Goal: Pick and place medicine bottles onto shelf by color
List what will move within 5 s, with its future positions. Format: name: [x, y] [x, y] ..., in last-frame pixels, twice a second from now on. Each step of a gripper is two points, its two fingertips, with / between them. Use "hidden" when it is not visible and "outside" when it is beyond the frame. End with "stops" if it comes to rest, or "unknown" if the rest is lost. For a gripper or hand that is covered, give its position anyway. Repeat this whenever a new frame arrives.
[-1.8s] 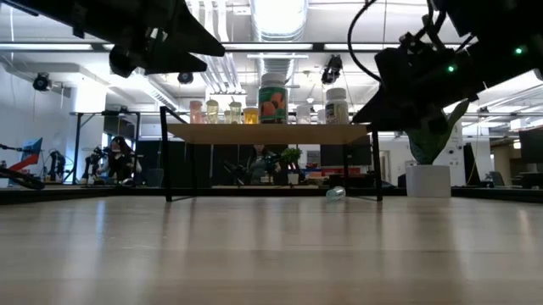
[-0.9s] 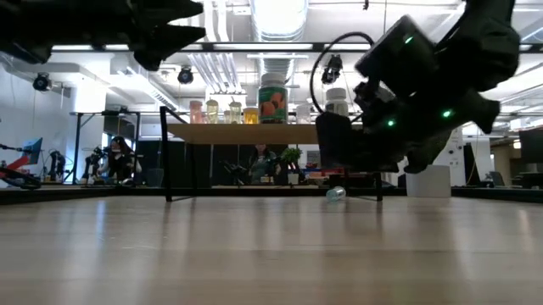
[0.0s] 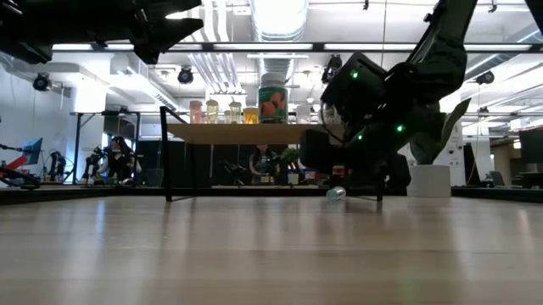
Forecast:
robot's right gripper: [315, 185]/[341, 191] [312, 200]/[339, 203] [321, 209]/[343, 209] [319, 213]/[333, 214] [315, 182]/[322, 183] [326, 176]/[348, 178] [313, 172]/[350, 179] [313, 172]/[350, 183] [312, 195]/[349, 204] [316, 198]/[347, 204] [323, 205]/[342, 207]

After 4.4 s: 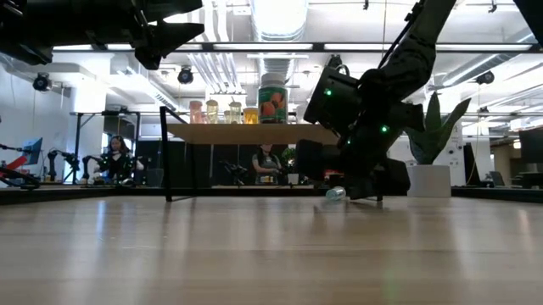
robot's right gripper: [315, 197]/[349, 204] [321, 203]/[342, 206] [322, 212]/[340, 211] [318, 219]/[333, 214] [316, 202]/[334, 202] [311, 192]/[339, 195] [306, 184]/[342, 194] [312, 186]/[345, 196] [318, 207]/[351, 213] [317, 211]/[349, 212] [324, 212]/[347, 212]

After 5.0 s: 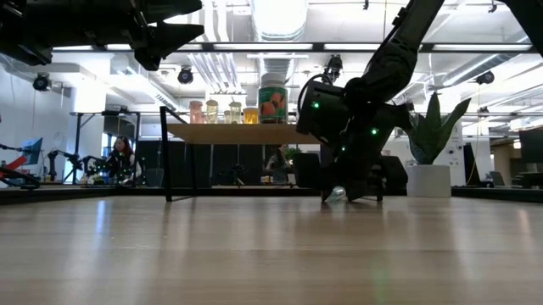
robot's left gripper: [204, 28]/[201, 6] [204, 28]/[201, 6] [204, 28]/[201, 6] [204, 29]/[201, 7] [204, 29]/[201, 7] [204, 30]/[201, 9] [210, 47]/[208, 27] [271, 101]/[284, 90] [310, 154]/[335, 148] [323, 187]/[350, 189] [317, 199]/[351, 197]
robot's right gripper: [324, 212]/[347, 212] [325, 215]/[345, 214] [326, 216]/[347, 214] [329, 216]/[344, 215] [331, 218]/[339, 216] [336, 221]/[339, 220] [358, 187]/[361, 187] [368, 98]/[368, 101] [379, 82]/[380, 85] [381, 87]/[382, 89] [383, 88]/[383, 91]

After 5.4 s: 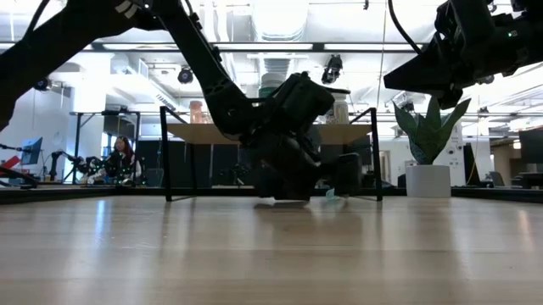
robot's left gripper: [307, 196]/[342, 193] [315, 193]/[347, 189] [321, 203]/[354, 201] [324, 204]/[355, 205] [330, 205]/[351, 206] [335, 204]/[352, 205] [337, 205]/[355, 206] [332, 202]/[360, 200] [320, 197]/[347, 194] [312, 201]/[333, 201] [314, 201]/[332, 202]

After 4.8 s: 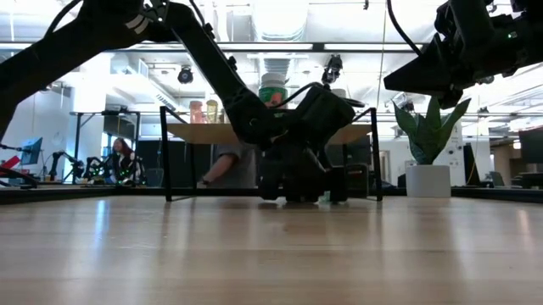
translucent teal medicine bottle: [327, 194] [327, 194] [326, 194] [322, 192] [307, 176] [295, 119] [304, 60] [304, 30] [305, 16] [301, 5] [298, 0]
robot's left gripper: [314, 201]/[332, 201] [315, 202]/[332, 203] [319, 206]/[328, 206] [319, 210]/[328, 212] [278, 199]/[287, 200] [284, 129]/[290, 122] [297, 70]/[301, 59] [297, 39]/[299, 27] [298, 29]/[301, 17] [299, 20]/[301, 7] outside
robot's right gripper: [383, 89]/[383, 91] [384, 91]/[384, 93] [384, 91]/[384, 93] [385, 93]/[385, 95] [385, 87]/[385, 89] [379, 57]/[379, 60] [377, 34]/[375, 48] [342, 38]/[343, 51] [340, 41]/[343, 53] [339, 13]/[339, 40] outside/[343, 15]

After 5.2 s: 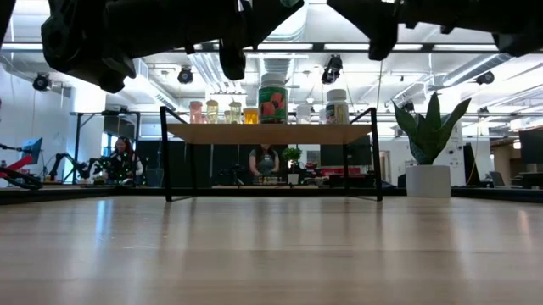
translucent teal medicine bottle: [298, 0] [298, 0] [298, 0] [301, 0] [302, 0] [304, 3] [302, 13] [298, 30] [302, 52] [311, 78] [314, 99]
robot's left gripper: outside outside outside [303, 4]/outside [303, 5]/outside [302, 10]/outside [282, 25]/outside [254, 38]/[260, 17] [228, 48]/[233, 28] stops
robot's right gripper: outside/[324, 8] outside/[305, 6] outside/[301, 3] outside outside outside/[301, 1] [299, 6]/[298, 19] [284, 22]/[286, 32] [297, 44]/[302, 50] [305, 82]/[310, 85] [305, 108]/[311, 111]

